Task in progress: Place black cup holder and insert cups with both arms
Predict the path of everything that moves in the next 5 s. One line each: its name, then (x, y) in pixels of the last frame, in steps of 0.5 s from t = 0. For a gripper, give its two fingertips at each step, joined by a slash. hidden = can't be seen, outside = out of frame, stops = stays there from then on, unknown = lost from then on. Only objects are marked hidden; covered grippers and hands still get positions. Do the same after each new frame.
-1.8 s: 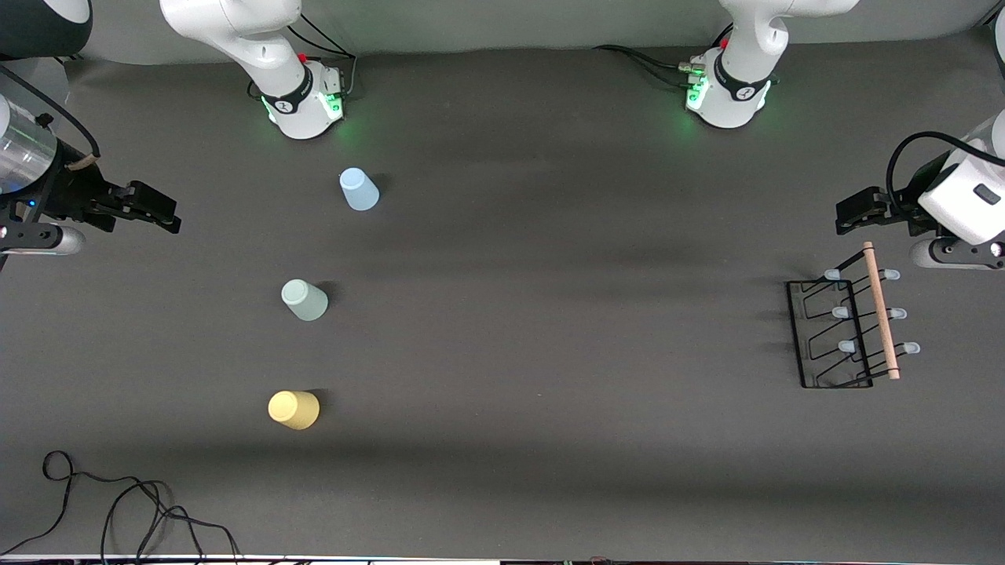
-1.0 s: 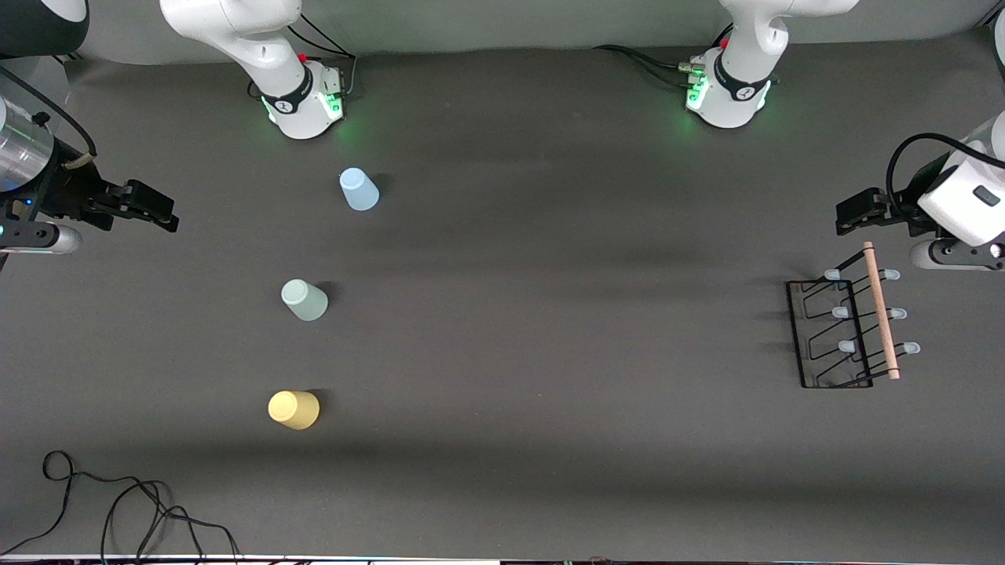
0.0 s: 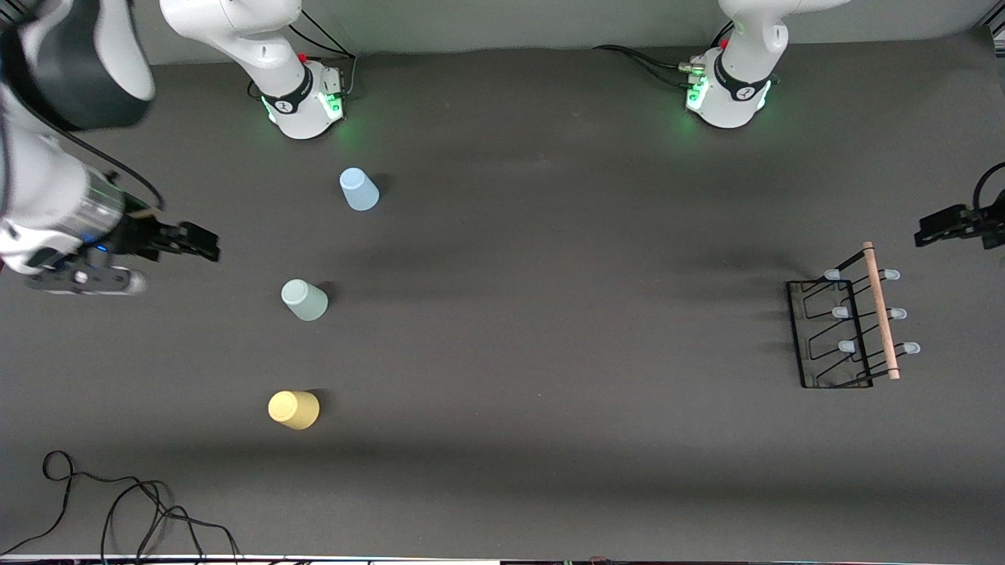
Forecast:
black wire cup holder with wooden handle: (848, 323) (848, 323) (848, 323) (856, 321) (872, 315) (889, 310) (795, 308) (631, 303) (523, 293) (489, 290) (487, 290)
robot's left gripper: (920, 241)/(983, 243) (864, 272)/(917, 273) (850, 279)/(899, 280) (854, 292)/(887, 293) (870, 295)/(879, 295) (927, 276)/(938, 277) (813, 281)/(823, 281) (626, 261)/(636, 260) (499, 245)/(508, 244) (477, 251)/(485, 251) (465, 260)/(497, 258)
robot's right gripper: (162, 256)/(217, 257) (224, 291)/(272, 290) (272, 306)/(314, 304) (282, 302)/(323, 300) (281, 302)/(322, 300) (274, 301)/(316, 298) (285, 294)/(314, 293) (274, 289)/(305, 288) (297, 291)/(328, 293) (294, 292)/(327, 294) (303, 277)/(337, 279)

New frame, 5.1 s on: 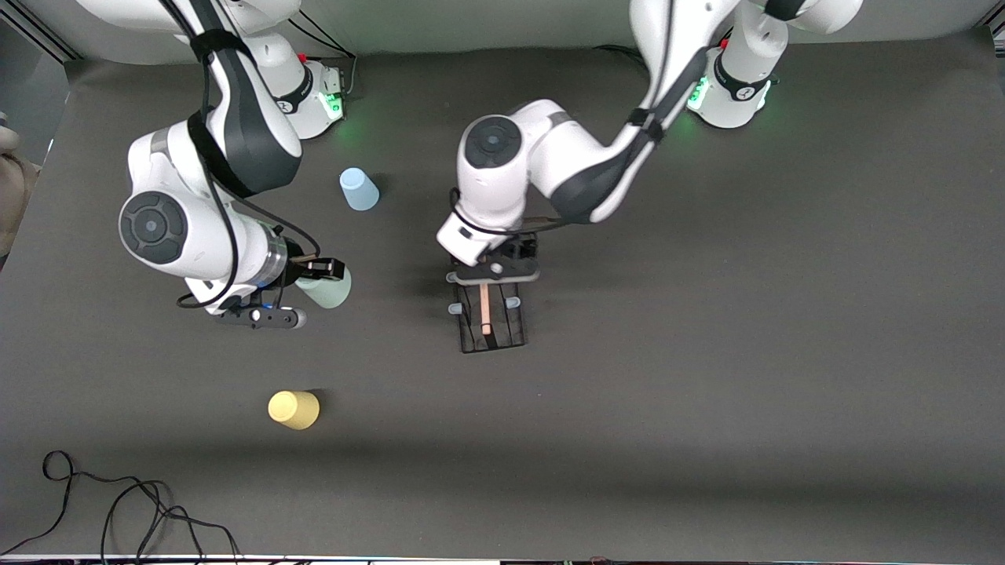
pale green cup: (324, 284) (387, 256) (449, 231) (452, 246) (452, 249) stops
yellow cup: (294, 410) (294, 410) (294, 410) (294, 410) (294, 410) (294, 410) (294, 410) (294, 410) (296, 410) (303, 407) (386, 355)
robot's left gripper: (470, 266)/(511, 263) (606, 289)/(660, 286) (772, 264)/(829, 267) (828, 245)/(889, 246) (840, 227)/(907, 229) (849, 226)/(917, 228) (846, 225)/(913, 227) (842, 222)/(909, 224) stops
robot's right gripper: (303, 272)/(337, 274) (359, 242)/(394, 244) (430, 216)/(463, 219) (432, 233)/(464, 238) (430, 233)/(463, 238) (386, 260)/(432, 266) (264, 350)/(311, 350) (262, 390)/(305, 393) (273, 401)/(308, 402) (282, 399)/(311, 400) (367, 342)/(397, 347)

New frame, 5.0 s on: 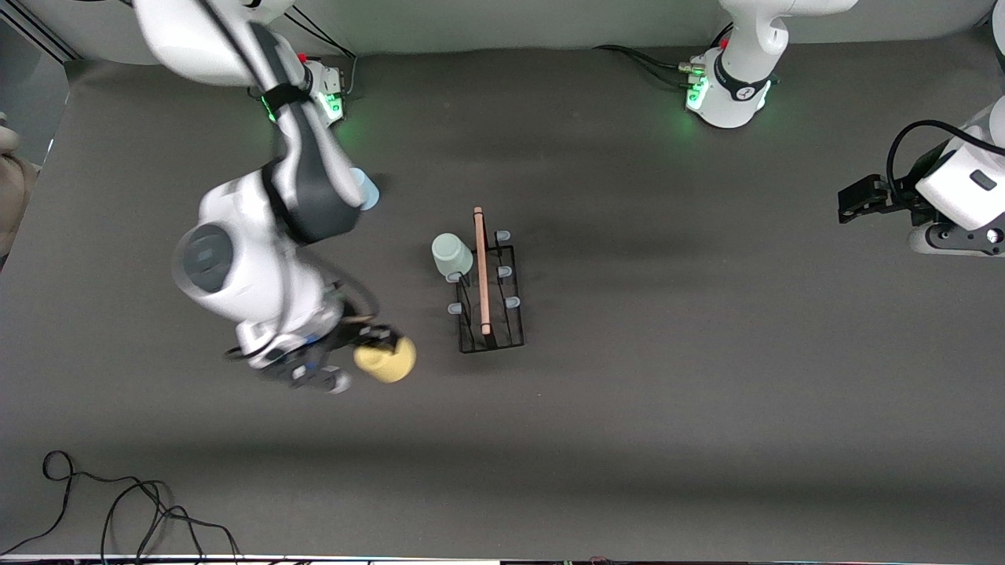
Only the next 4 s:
yellow cup: (385, 356) (443, 319) (445, 317) (458, 315) stops
robot's right gripper: (362, 344)/(393, 349) (428, 302)/(458, 309) (427, 302)/(457, 309) (413, 305)/(458, 317) (304, 325)/(352, 331) (202, 302)/(249, 306) (149, 265)/(199, 269) (124, 232)/(175, 239) (132, 227)/(185, 233)

